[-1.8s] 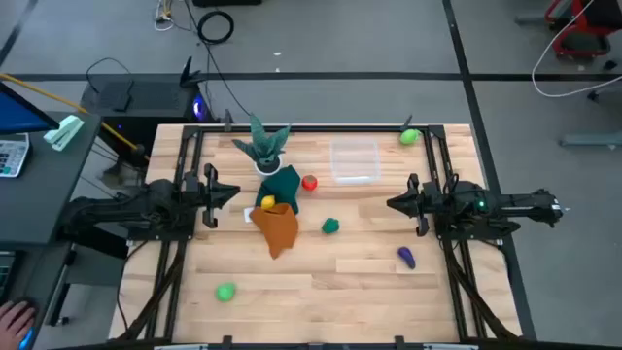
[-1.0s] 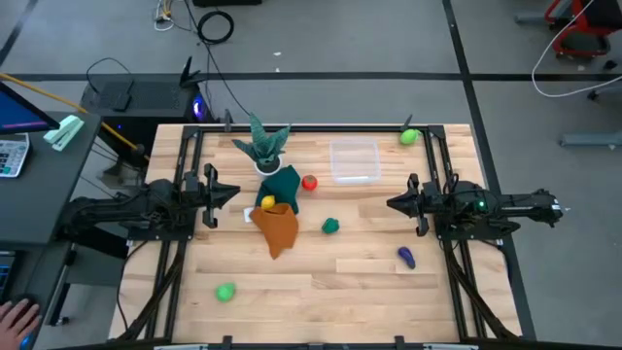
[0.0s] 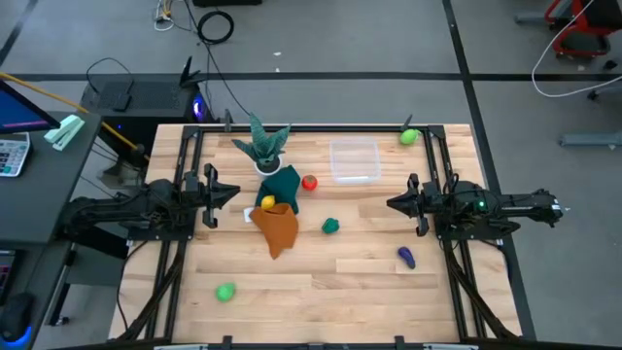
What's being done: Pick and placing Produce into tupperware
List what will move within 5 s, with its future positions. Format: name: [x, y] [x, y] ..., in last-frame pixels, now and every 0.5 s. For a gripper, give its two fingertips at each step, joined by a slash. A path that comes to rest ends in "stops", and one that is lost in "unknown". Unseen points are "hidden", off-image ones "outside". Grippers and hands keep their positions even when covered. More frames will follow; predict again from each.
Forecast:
robot's left gripper: [241, 188]/[241, 190] [241, 188]/[241, 190] [241, 188]/[241, 190] [241, 188]/[241, 190] [241, 187]/[241, 190] [241, 188]/[241, 190] [241, 188]/[241, 190] [241, 187]/[241, 190] [235, 181]/[235, 182] [227, 164]/[227, 165] [236, 171]/[236, 172]
robot's right gripper: [388, 203]/[388, 203] [388, 203]/[388, 203] [388, 203]/[388, 203] [388, 203]/[388, 203] [388, 203]/[388, 203] [388, 203]/[388, 203] [388, 203]/[388, 203] [388, 203]/[388, 203] [389, 200]/[389, 200] [393, 177]/[393, 177] [401, 167]/[401, 167]

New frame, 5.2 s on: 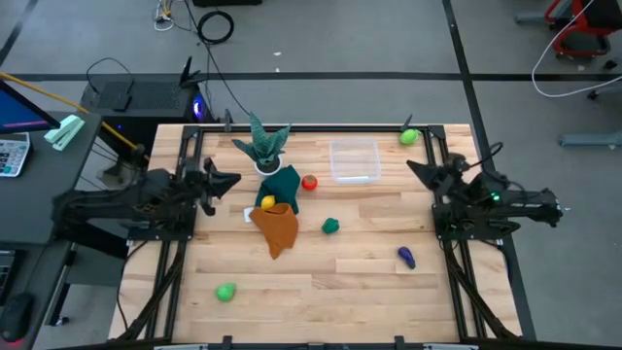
robot's left gripper: [242, 175]/[242, 177] [260, 186]/[260, 186] [266, 211]/[266, 211] [247, 258]/[247, 259] [219, 289]/[219, 291] [219, 290]/[220, 292] [214, 287]/[227, 297] [215, 292]/[232, 306] [223, 295]/[240, 308] [231, 290]/[249, 302] [234, 288]/[252, 299]
robot's right gripper: [409, 161]/[409, 161] [433, 156]/[433, 155] [423, 170]/[425, 167] [413, 179]/[414, 175] [411, 181]/[413, 177] [403, 186]/[406, 183] [394, 195]/[397, 192] stops

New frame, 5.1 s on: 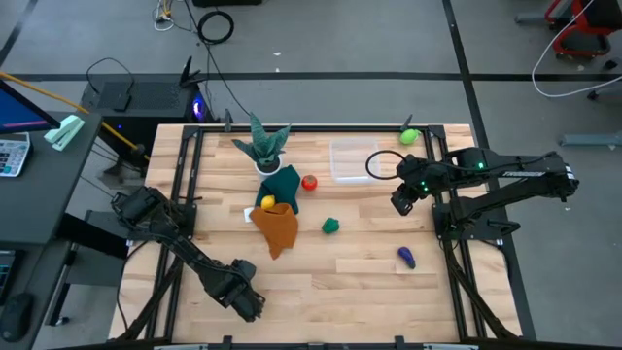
light green pear: hidden hidden hidden hidden hidden [326, 220] [347, 178] [365, 172] [377, 159] hidden hidden
robot's left gripper: [234, 288]/[252, 299] [235, 289]/[250, 298] [236, 292]/[248, 300] [246, 283]/[257, 293] [285, 259]/[295, 269] [325, 211]/[334, 221] [350, 172]/[359, 182] [365, 164]/[373, 175] [377, 147]/[388, 158] [360, 148]/[371, 157] [349, 158]/[359, 166]
robot's right gripper: [393, 195]/[396, 191] [393, 193]/[396, 190] [393, 193]/[396, 189] [393, 193]/[396, 190] [393, 195]/[396, 192] [403, 203]/[406, 200] [410, 206]/[412, 203] [412, 213]/[414, 209] [414, 219]/[416, 214] stops

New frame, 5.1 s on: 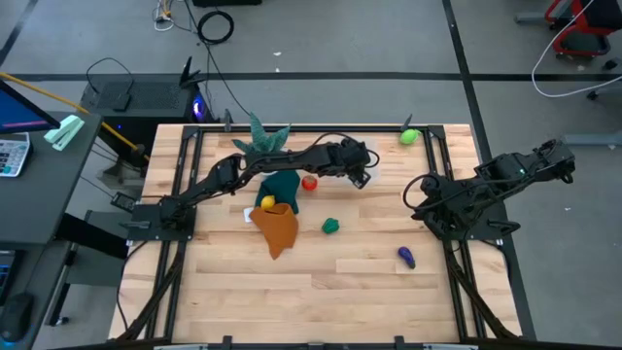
clear plastic container: [355, 162] [346, 173] stops
robot's left gripper: [346, 160]/[356, 169] [343, 164]/[353, 173] [345, 163]/[356, 172] [350, 160]/[361, 169] [357, 150]/[367, 159] [371, 170]/[380, 180] [370, 180]/[380, 191] [336, 204]/[347, 212] [302, 229]/[314, 235] [295, 246]/[307, 251] [242, 221]/[254, 222]
robot's right gripper: [413, 218]/[415, 213] [412, 217]/[414, 213] [412, 217]/[414, 212] [412, 216]/[414, 212] [413, 213]/[415, 208] [420, 200]/[422, 196] [425, 194]/[426, 190] stops

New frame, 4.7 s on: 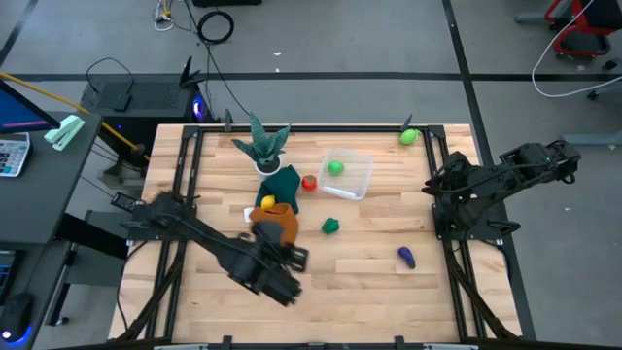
robot's left gripper: [276, 240]/[288, 243] [235, 205]/[246, 204] [250, 193]/[260, 195] [261, 196]/[271, 198] [260, 197]/[270, 198] [262, 201]/[278, 203] [261, 202]/[280, 206] [262, 200]/[280, 205] [264, 200]/[277, 205] stops

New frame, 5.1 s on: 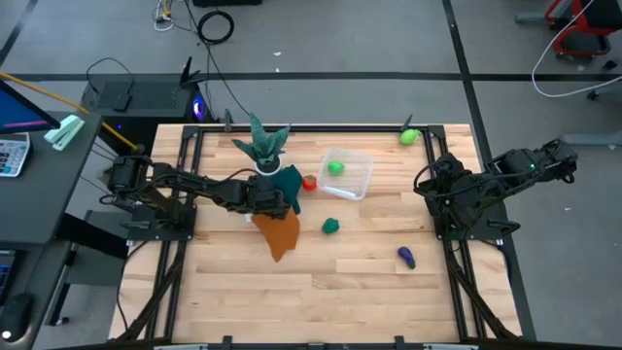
yellow lemon: hidden hidden hidden hidden hidden hidden hidden hidden [301, 203] [322, 194] [333, 198]
robot's left gripper: [266, 200]/[276, 203] [262, 195]/[279, 201] [266, 195]/[282, 201] [265, 197]/[281, 202] [268, 197]/[280, 202] [268, 198]/[279, 202] [268, 196]/[279, 200] [276, 193]/[286, 199] [299, 200]/[309, 207] [320, 191]/[329, 199] [337, 189]/[345, 197]

